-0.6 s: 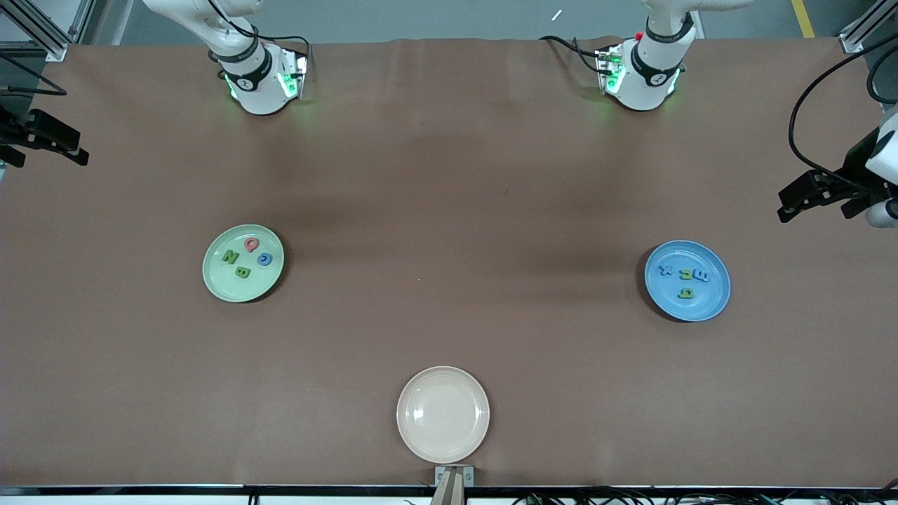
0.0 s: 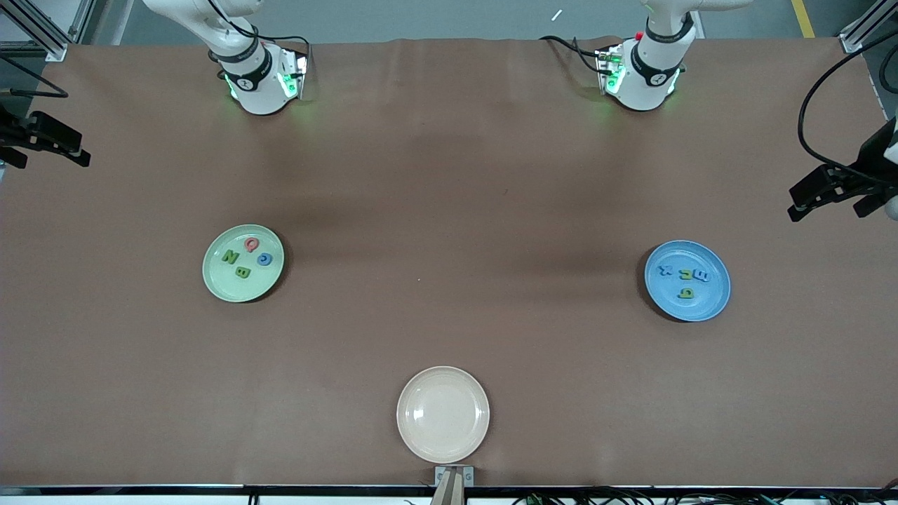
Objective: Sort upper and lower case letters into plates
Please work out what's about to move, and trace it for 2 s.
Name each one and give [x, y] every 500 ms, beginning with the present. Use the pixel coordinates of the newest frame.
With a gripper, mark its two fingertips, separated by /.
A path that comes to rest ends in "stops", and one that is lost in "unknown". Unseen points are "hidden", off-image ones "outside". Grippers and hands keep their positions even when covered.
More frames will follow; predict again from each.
robot's left gripper: [793, 218]/[853, 214] [805, 206]/[868, 202] [798, 201]/[859, 198] [795, 198]/[856, 194] [789, 192]/[848, 189]

